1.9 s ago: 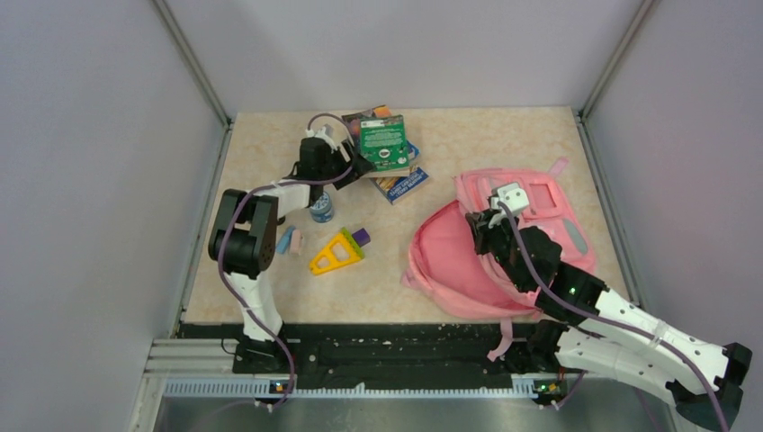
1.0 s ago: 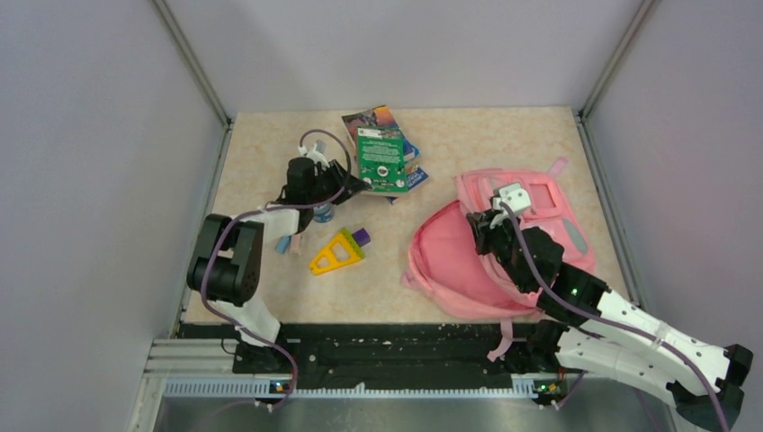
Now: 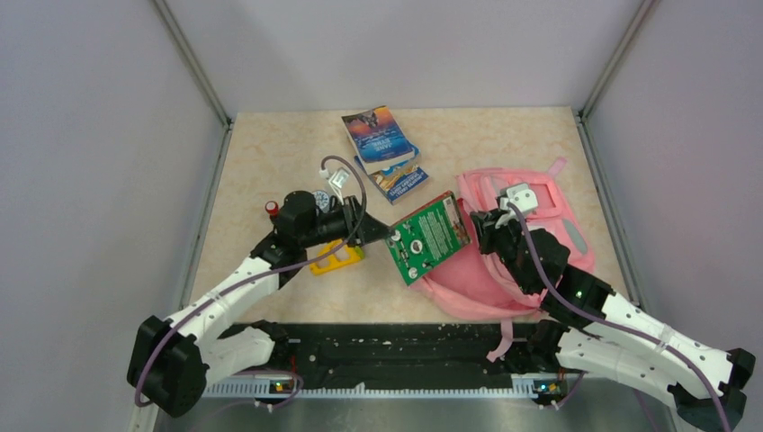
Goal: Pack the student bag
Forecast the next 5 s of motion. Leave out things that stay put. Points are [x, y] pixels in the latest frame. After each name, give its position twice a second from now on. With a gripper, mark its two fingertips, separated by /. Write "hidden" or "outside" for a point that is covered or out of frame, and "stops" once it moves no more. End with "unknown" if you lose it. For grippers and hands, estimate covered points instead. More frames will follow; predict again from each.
green book: [429, 237] [454, 252] [471, 246] [481, 237] hidden [484, 236] stops
robot's left gripper: [392, 231]/[394, 230] [425, 243]/[427, 242] [446, 236]/[448, 233] [450, 217]/[454, 216] [472, 220]/[475, 219] [452, 221]/[471, 221] [389, 204]/[415, 202] [346, 180]/[369, 169] [353, 165]/[370, 151] [359, 166]/[374, 152] [366, 163]/[373, 155]

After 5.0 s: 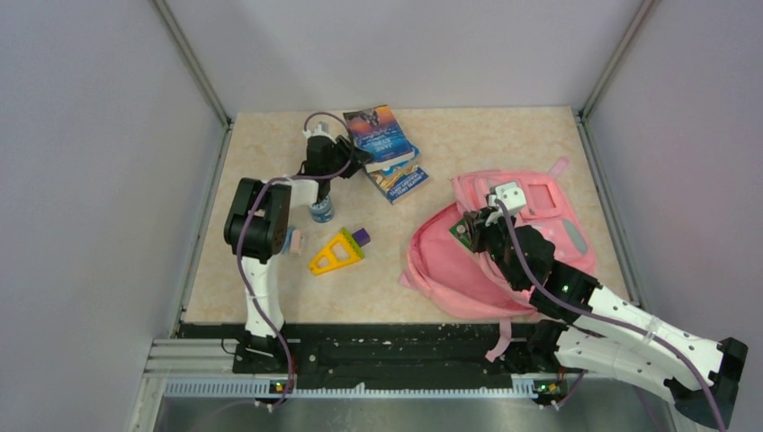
dark blue and orange book: [379, 137] [373, 155] [381, 181] [423, 224] [436, 247] [462, 253] [485, 252] [497, 252] stops
robot's left gripper: [366, 162]/[372, 156] [360, 176]/[364, 172] [360, 194]/[364, 192] [392, 227]/[396, 226] [411, 244]/[414, 243] [440, 244]/[444, 243] [476, 241]/[481, 241] [465, 233]/[483, 236] [410, 214]/[435, 215] [357, 165]/[377, 154] [349, 152]/[364, 137]

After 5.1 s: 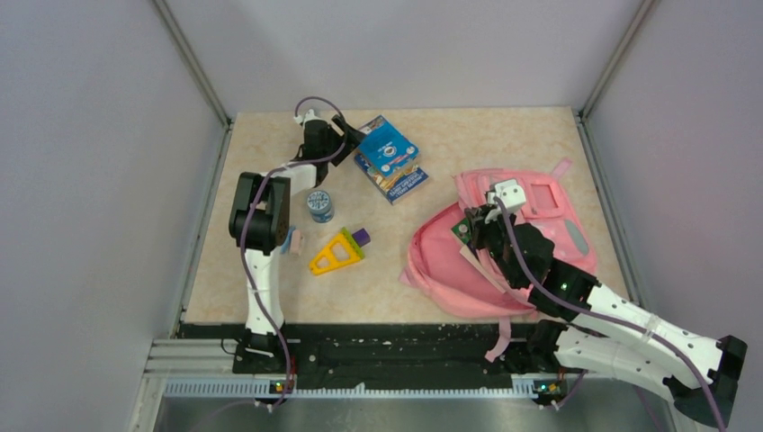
light blue booklet: [384, 147] [384, 147] [386, 146] [382, 150] [399, 189] [439, 269] [454, 282] [467, 269] [480, 251] [492, 243] [496, 241]
robot's left gripper: [350, 150]/[364, 135] [354, 150]/[366, 135] [362, 137]/[364, 135] [358, 137]/[359, 134] [388, 163]/[390, 163] [430, 235]/[431, 235] [458, 251]/[460, 251] [452, 242]/[456, 242] [476, 212]/[479, 212] [490, 195]/[494, 194] [459, 199]/[479, 200]

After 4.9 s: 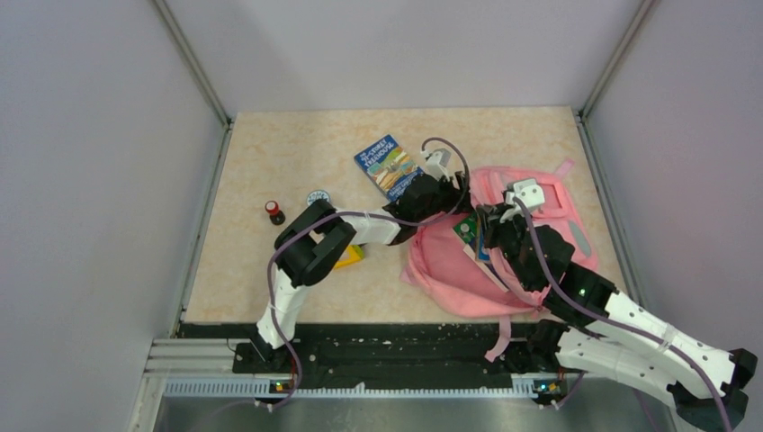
robot's left gripper: [472, 197]/[489, 197] [418, 198]/[443, 201] [351, 166]/[375, 158] [350, 144]/[370, 136] [360, 157]/[379, 149] [351, 177]/[370, 165] [370, 173]/[384, 162] [368, 173]/[386, 161] [356, 191]/[376, 179] [368, 183]/[382, 172] [368, 190]/[381, 180]
robot's right gripper: [480, 204]/[481, 203] [480, 204]/[481, 204] [480, 204]/[481, 204] [480, 204]/[481, 204] [450, 202]/[489, 191] [420, 160]/[452, 150] [408, 170]/[431, 162] [401, 178]/[420, 172] [400, 180]/[418, 175] [394, 180]/[412, 177] [393, 180]/[396, 180]

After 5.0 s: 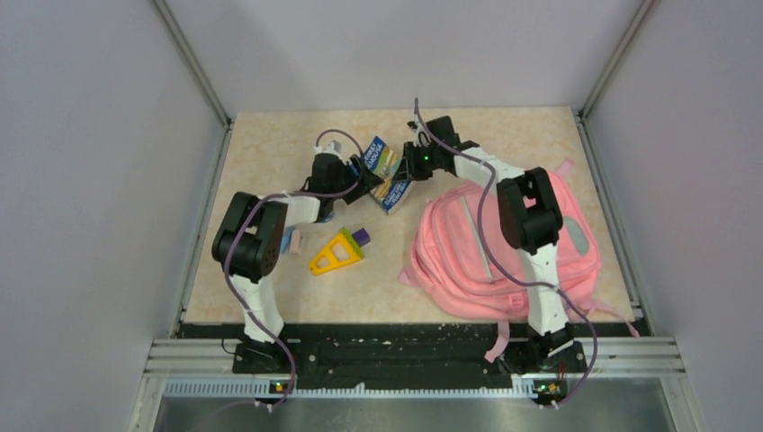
91-Storey Treehouse book: [384, 174] [401, 141] [384, 178] [370, 190] [354, 201] [335, 213] [334, 215] [337, 215] [374, 223] [421, 243] [432, 254]
pink backpack: [505, 246] [505, 246] [505, 246] [505, 246] [505, 246] [505, 246] [503, 246] [501, 246] [495, 247] [490, 249] [488, 250]
robot's left gripper: [368, 190]/[382, 180] [353, 175]/[370, 172] [363, 203]/[371, 208] [372, 206]/[373, 207] [348, 217]/[352, 216] [333, 226]/[338, 224] [330, 229]/[336, 227] [332, 229]/[338, 228] [365, 232]/[369, 234] [412, 252]/[413, 256] [429, 255]/[430, 259]
robot's right gripper: [393, 181]/[397, 181] [416, 157]/[421, 157] [399, 198]/[402, 196] [390, 208]/[394, 205] [417, 234]/[444, 221] [413, 260]/[434, 246] [417, 254]/[433, 244] [430, 246]/[431, 246] [447, 215]/[449, 215] [455, 213]/[456, 213] [472, 206]/[473, 206]

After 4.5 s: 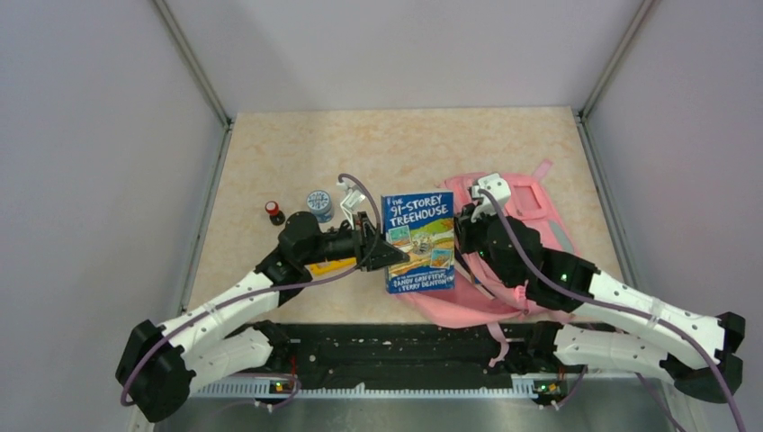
91-Storey Treehouse book: [420, 242] [431, 253] [443, 264] [457, 267] [475, 253] [469, 232] [471, 236] [467, 242] [460, 253] [459, 253] [456, 257]
robot's left gripper: [407, 251]/[409, 255] [427, 253]/[428, 257] [422, 278]/[424, 282] [448, 274]/[450, 277] [463, 260]/[466, 261] [461, 237]/[465, 237] [457, 240]/[461, 242] [454, 245]/[467, 251] [395, 225]/[422, 235] [384, 237]/[402, 240] [397, 245]/[397, 245]
robot's right gripper: [451, 214]/[452, 214] [470, 208]/[471, 208] [476, 203]/[477, 202] [476, 201]/[477, 201] [477, 200]/[478, 200] [460, 204]/[461, 204] [461, 198]/[462, 198] [459, 195]/[460, 195] [458, 197]/[459, 196] [451, 202]/[451, 201] [426, 188]/[427, 188]

